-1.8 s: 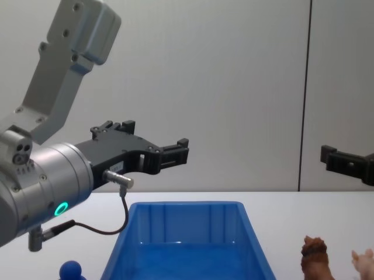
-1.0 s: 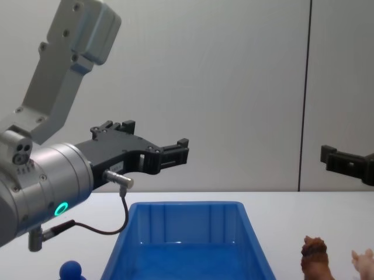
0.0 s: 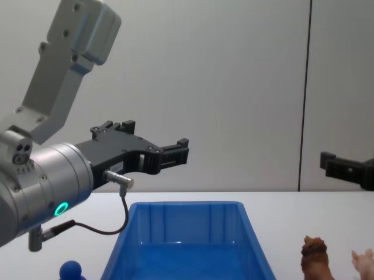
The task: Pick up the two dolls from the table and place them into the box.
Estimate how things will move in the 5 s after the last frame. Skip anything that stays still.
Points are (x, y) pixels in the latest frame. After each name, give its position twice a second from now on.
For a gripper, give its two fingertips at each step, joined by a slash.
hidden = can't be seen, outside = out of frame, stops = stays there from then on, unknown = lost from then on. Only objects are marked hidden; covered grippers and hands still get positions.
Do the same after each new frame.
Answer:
pink toy pig: (370, 272) (370, 272) (370, 272) (369, 269) (367, 265) (365, 261) (340, 212) (285, 183) (208, 242) (181, 264) (169, 271)
right gripper: (325, 160)/(373, 152) (340, 196)/(373, 187) (354, 233)/(373, 222) (357, 249)/(373, 240) (358, 261)/(373, 253) (359, 274)/(373, 267) (330, 222)/(349, 215) (275, 194)/(293, 187) (211, 205)/(237, 197) (207, 208)/(243, 197) (219, 206)/(265, 192)

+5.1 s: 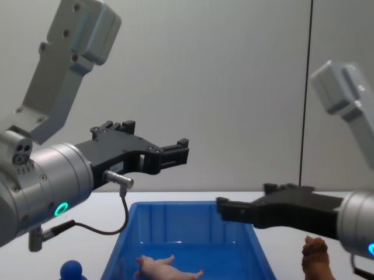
brown toy lion: (318, 268) (318, 268) (318, 268) (318, 268) (319, 269) (309, 257) (300, 205) (271, 171) (205, 249) (183, 256) (183, 256)
right gripper: (221, 206)/(269, 191) (272, 224)/(327, 209) (295, 258)/(353, 244) (300, 279)/(354, 271) (316, 279)/(339, 279) (309, 277)/(331, 272) (299, 226)/(323, 220) (271, 190)/(294, 184) (221, 204)/(252, 195) (209, 209)/(256, 196) (253, 209)/(304, 197)

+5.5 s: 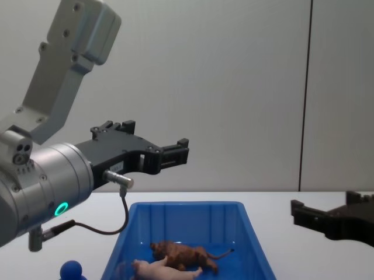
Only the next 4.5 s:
blue rounded toy figure: (72, 278) (72, 278) (72, 278) (72, 278) (72, 278) (72, 278) (72, 278) (68, 277) (91, 235) (114, 192)
left gripper: (130, 128)/(183, 147) (116, 132)/(170, 151) (87, 152)/(141, 170) (60, 186)/(114, 202) (42, 220)/(95, 235) (39, 244)/(89, 260) (53, 260)/(89, 272) (59, 267)/(79, 272) (81, 224)/(101, 229) (102, 181)/(122, 185)
right gripper: (296, 208)/(351, 198) (312, 210)/(369, 200) (318, 210)/(373, 201) stops

